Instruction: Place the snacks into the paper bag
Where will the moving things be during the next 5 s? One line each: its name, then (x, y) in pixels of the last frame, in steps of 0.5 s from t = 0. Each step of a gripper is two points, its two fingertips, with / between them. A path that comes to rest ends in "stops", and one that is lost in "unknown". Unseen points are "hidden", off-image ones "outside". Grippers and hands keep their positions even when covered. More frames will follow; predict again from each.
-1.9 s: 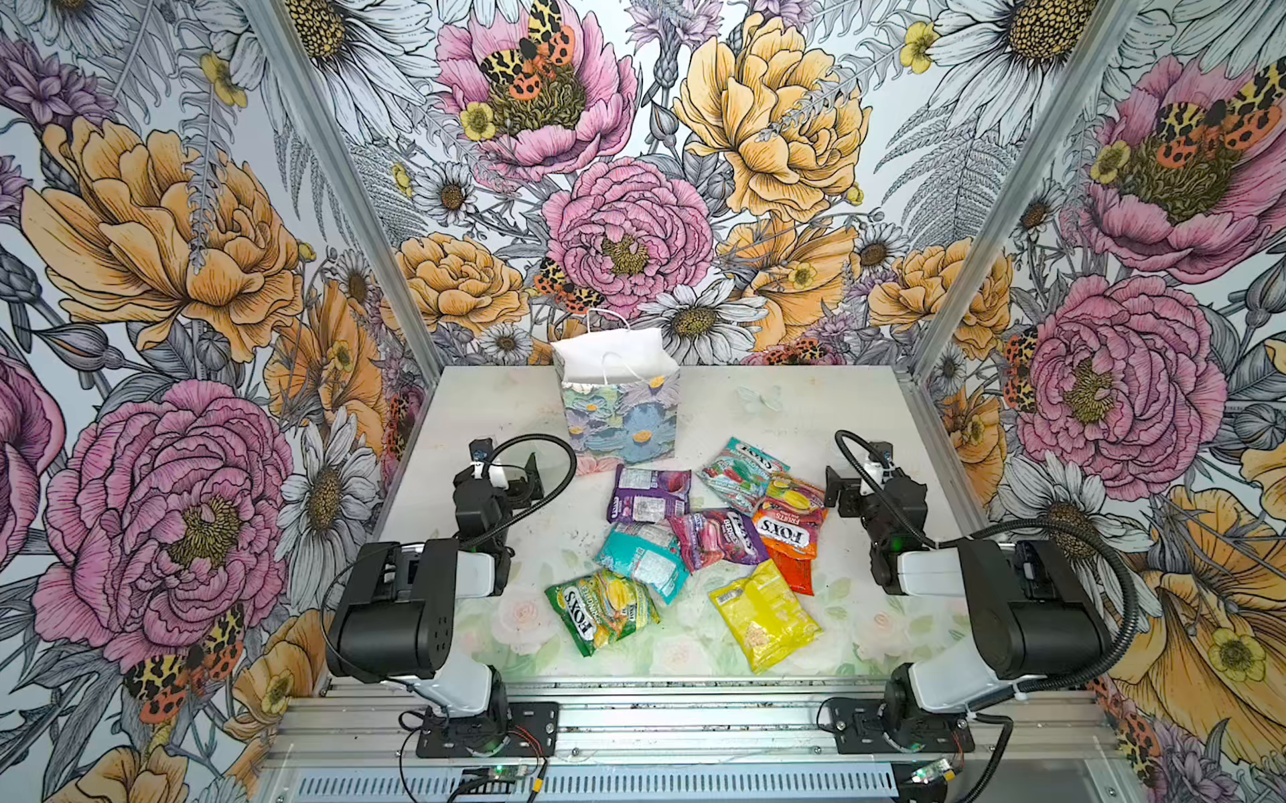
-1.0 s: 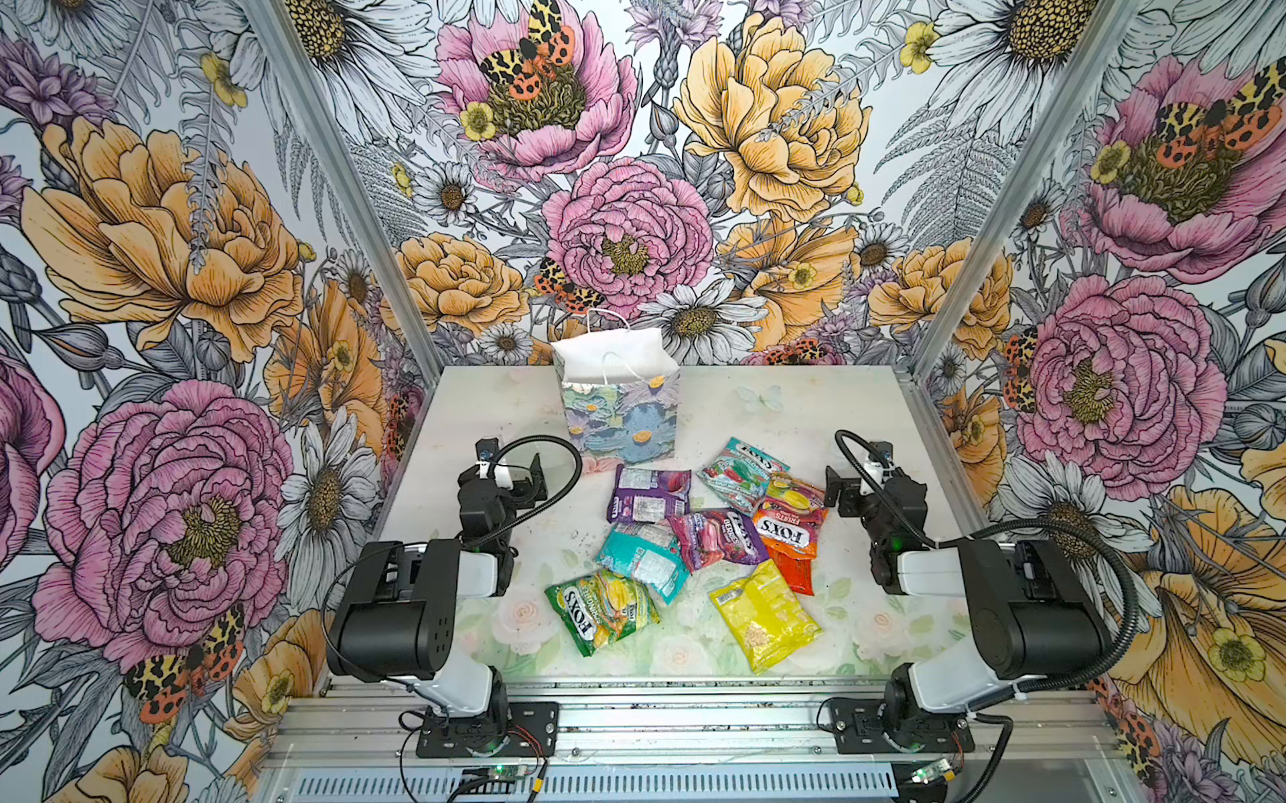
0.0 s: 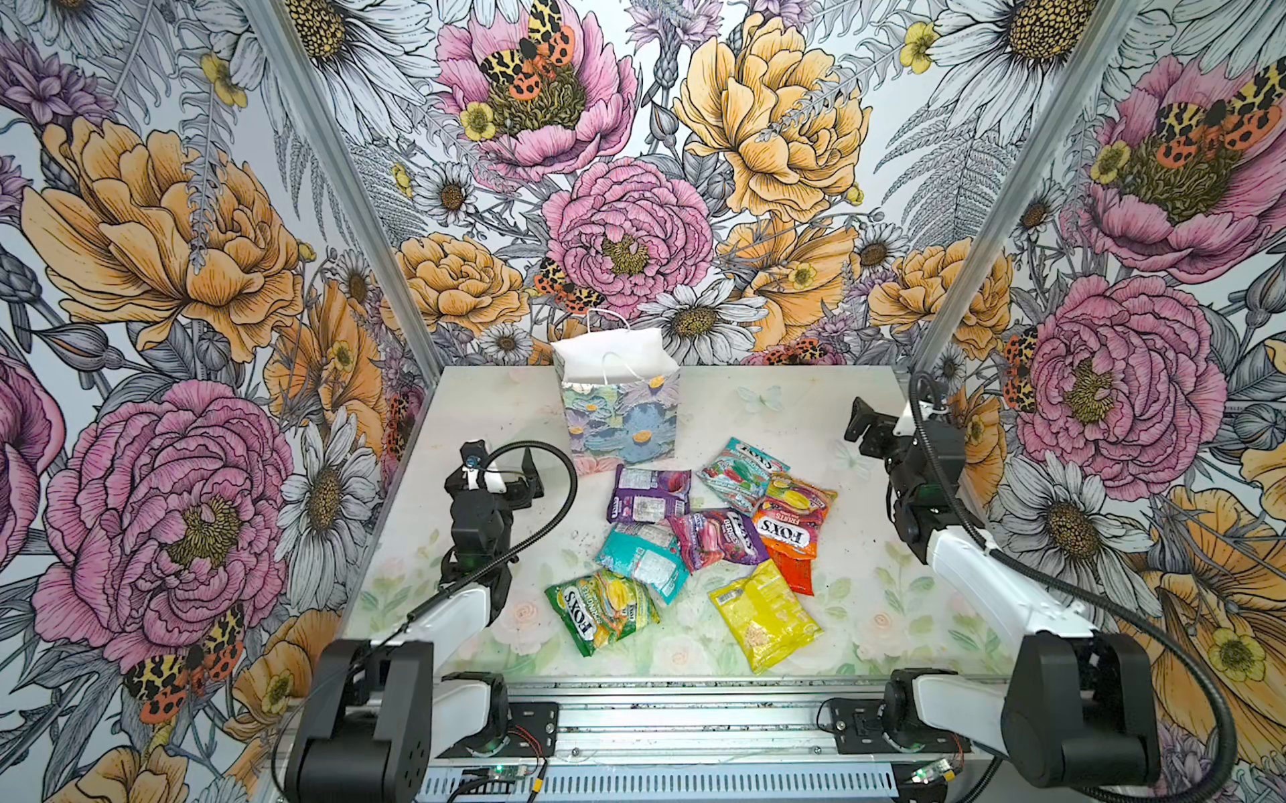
floral paper bag: (617, 399) (617, 399) (617, 399) (617, 399) (615, 400) (602, 405) (569, 423) (554, 440) stops
robot's left gripper: (472, 458)/(527, 450) (444, 444)/(492, 417) (500, 371)/(545, 351) (532, 370)/(575, 355) (549, 382)/(569, 375) (548, 376)/(549, 376) (524, 426)/(525, 425) (486, 461)/(525, 438) (470, 405)/(515, 384) (484, 394)/(530, 381) (493, 392)/(529, 384)
robot's right gripper: (858, 402)/(911, 414) (849, 416)/(892, 435) (821, 426)/(864, 441) (810, 435)/(851, 448) (801, 441)/(840, 452) (787, 442)/(825, 453) (771, 440)/(808, 449) (746, 428)/(781, 435) (746, 425)/(780, 433) (748, 423)/(783, 431) (749, 439)/(781, 449)

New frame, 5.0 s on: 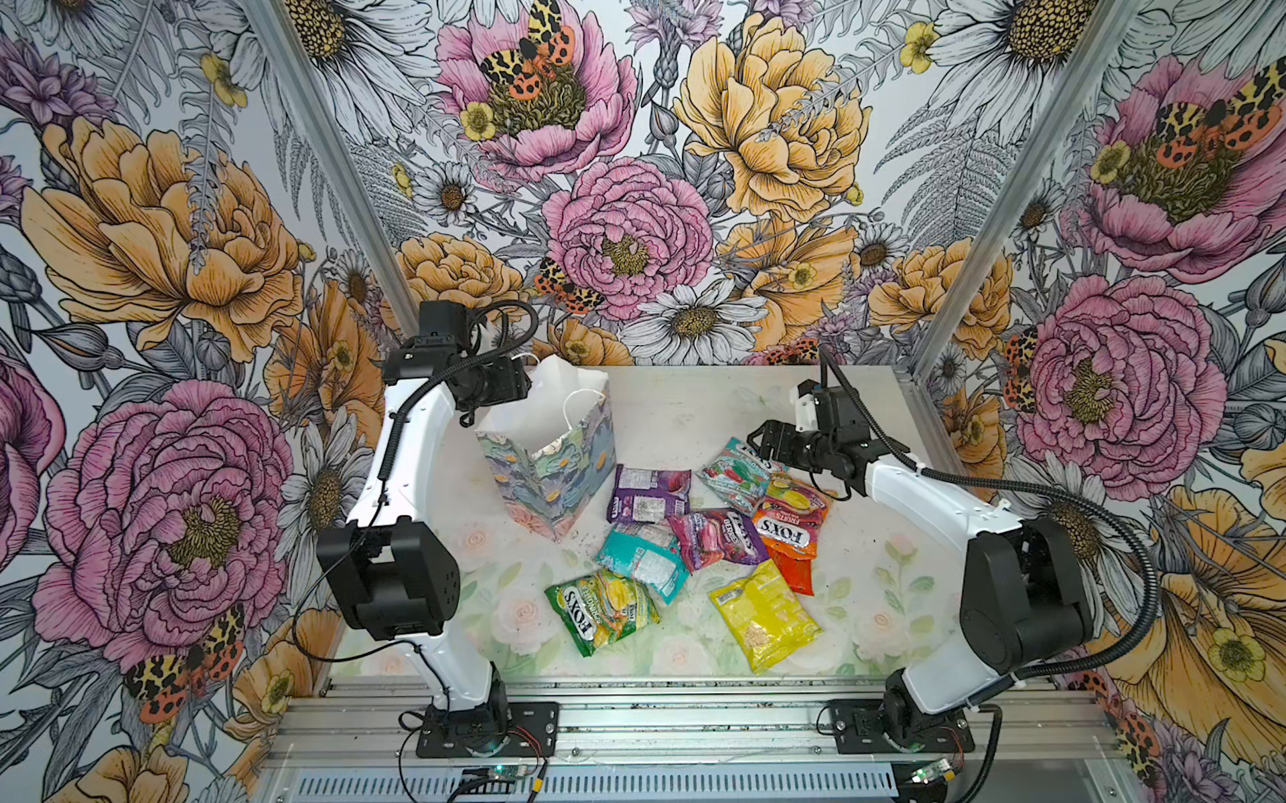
yellow snack packet: (764, 614) (764, 614) (764, 614) (764, 614) (756, 620) (752, 622) (752, 592) (733, 500) (702, 382) (660, 297) (610, 293)
robot's left gripper: (493, 392)/(529, 384) (514, 395)/(523, 393) (528, 400)/(529, 399) stops
robot's right gripper: (749, 439)/(781, 449) (740, 484)/(764, 493) (753, 535)/(778, 543) (780, 594)/(813, 602) (771, 605)/(793, 612) (760, 607)/(786, 614) (764, 598)/(765, 598) (749, 485)/(750, 485) (723, 367)/(725, 367) (682, 277)/(683, 276) (619, 286)/(621, 286)

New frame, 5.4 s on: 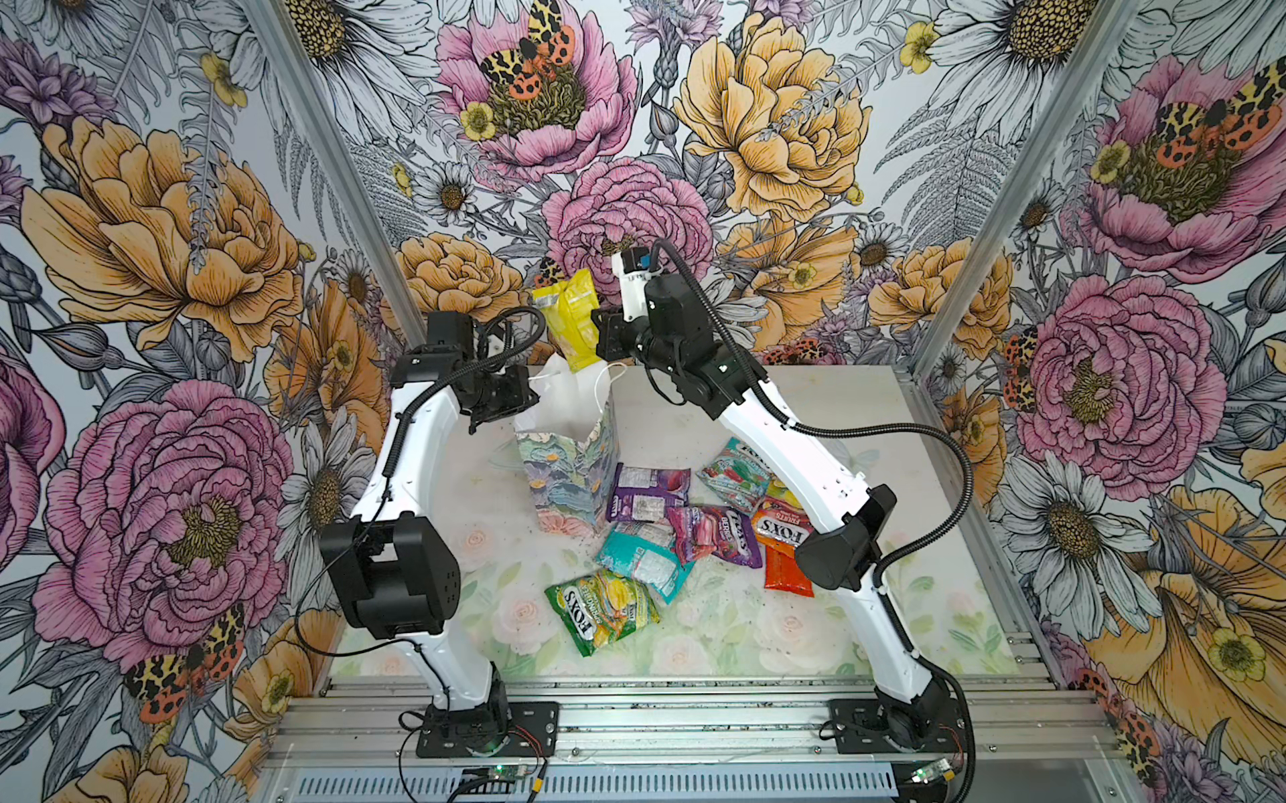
yellow snack packet: (573, 319) (584, 346) (572, 340) (561, 336) (567, 358) (581, 380) (591, 389) hidden hidden hidden hidden
robot's right gripper: (596, 312)/(597, 312) (604, 341)/(605, 340) (599, 353)/(600, 353) (577, 329)/(578, 329) (578, 363)/(579, 363) (596, 371)/(597, 371) (600, 383)/(601, 383) (580, 390)/(592, 390) (571, 362)/(605, 360) (658, 348)/(695, 345) (759, 460)/(800, 473)

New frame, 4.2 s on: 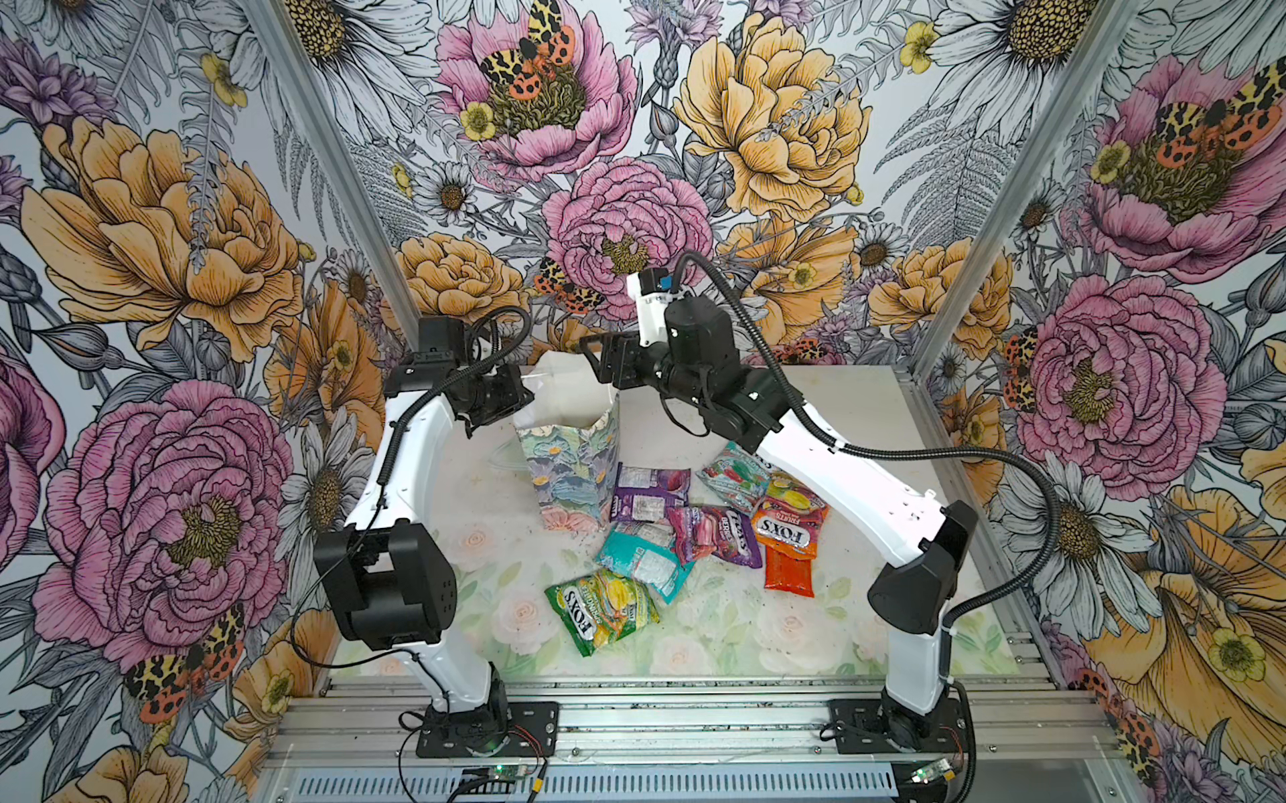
orange Fox's candy packet: (792, 514) (792, 514) (792, 514) (792, 514) (792, 514) (792, 511) (800, 505) (799, 465) (749, 413) (705, 357) (671, 306)
robot's right gripper: (583, 340)/(619, 337) (720, 409)/(759, 412) (791, 488)/(828, 506) (809, 513)/(841, 530) (801, 514)/(826, 528) (800, 511)/(807, 516) (813, 506)/(814, 506) (813, 460)/(814, 461) (752, 404)/(753, 404) (716, 350)/(717, 350) (687, 287)/(689, 287)

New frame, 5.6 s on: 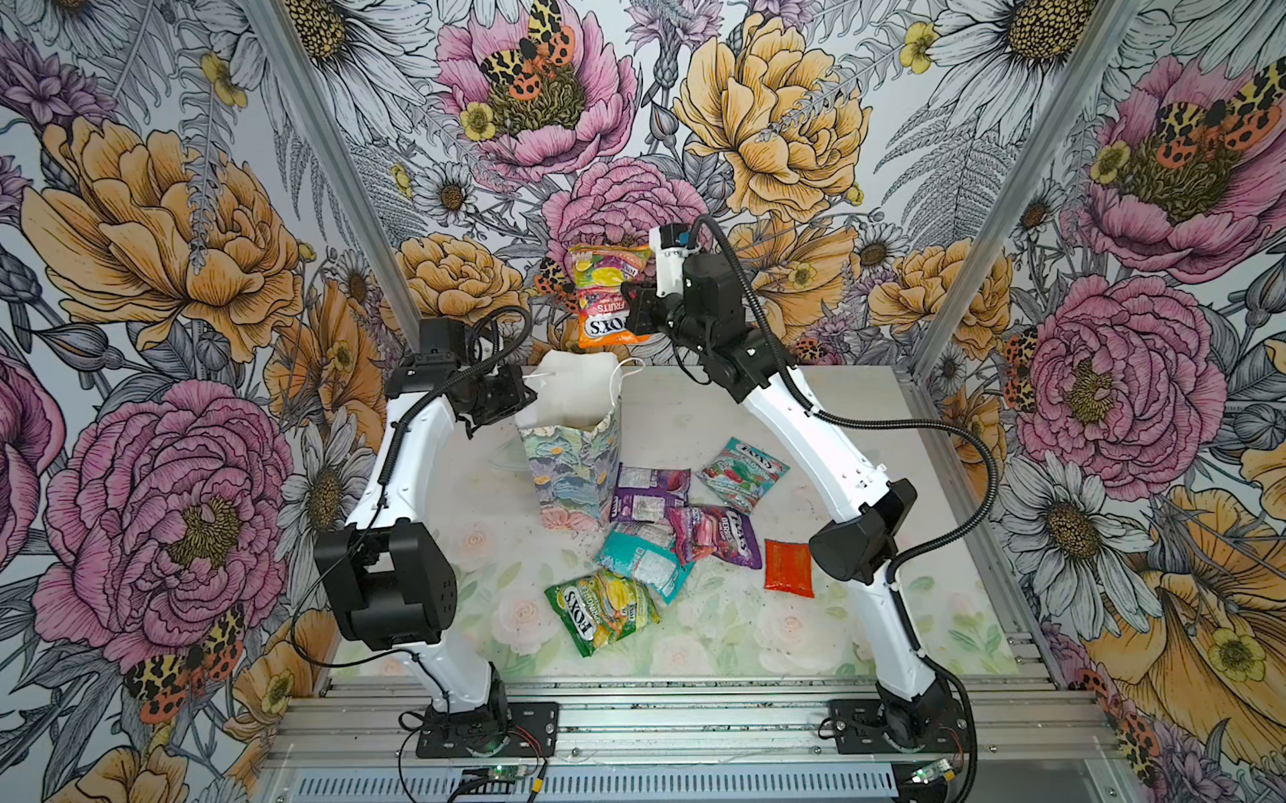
orange Fox's candy packet: (613, 295) (575, 315) (588, 349) (580, 356) (570, 360) (568, 371) (564, 383) (559, 383) stops
robot's right gripper: (622, 286)/(623, 286) (590, 304)/(592, 304) (603, 341)/(605, 341) (591, 344)/(592, 344) (575, 349)/(576, 348) (575, 357)/(576, 357) (573, 373)/(575, 373) (565, 365)/(567, 365) (558, 373)/(559, 373) (550, 365)/(551, 365) (543, 364)/(548, 364)

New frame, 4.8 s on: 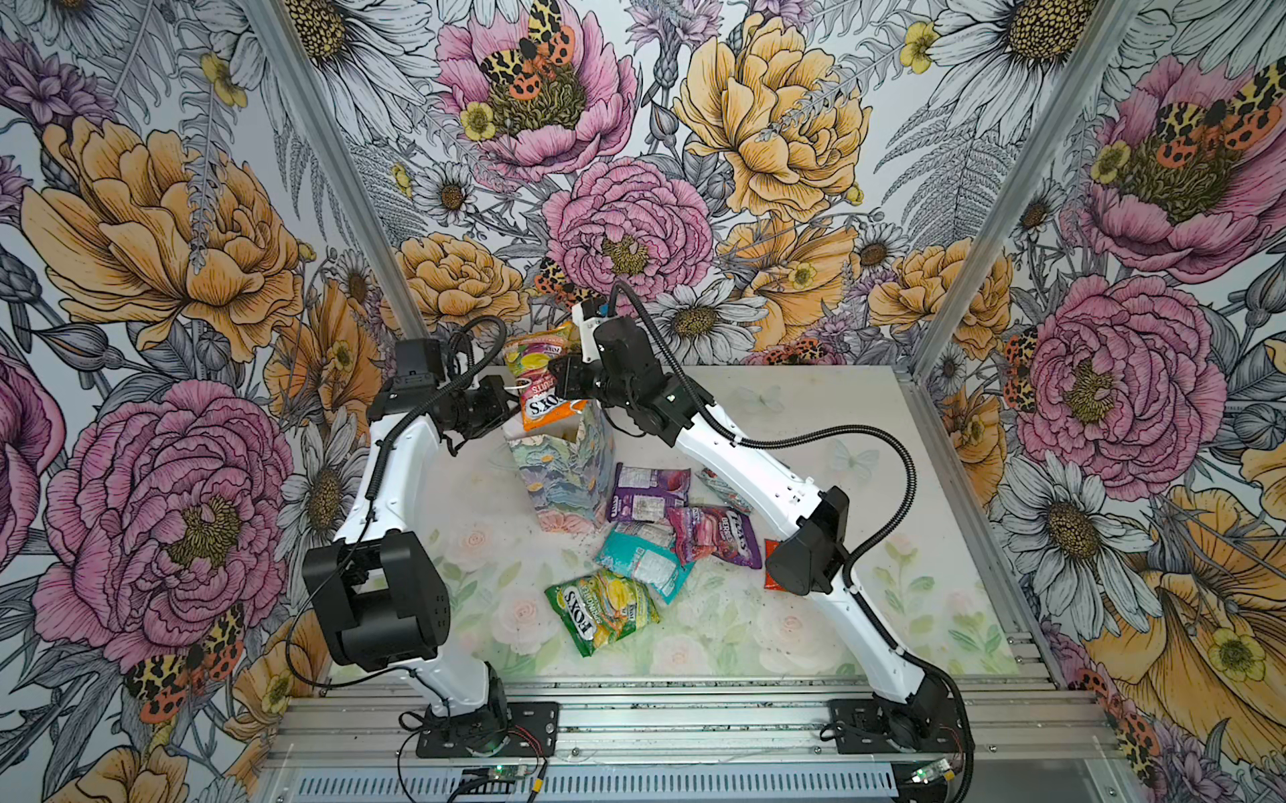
orange Fox's candy packet: (547, 381) (555, 394) (565, 415) hidden hidden hidden hidden hidden hidden hidden hidden
robot's right gripper: (548, 365)/(550, 365) (530, 369)/(545, 369) (548, 361)/(576, 359) (579, 344)/(616, 339) (690, 458)/(733, 458) (719, 542)/(753, 557) (714, 539)/(740, 560) (703, 535)/(722, 556) (706, 545)/(717, 559) (712, 552)/(713, 552) (712, 523)/(713, 524)

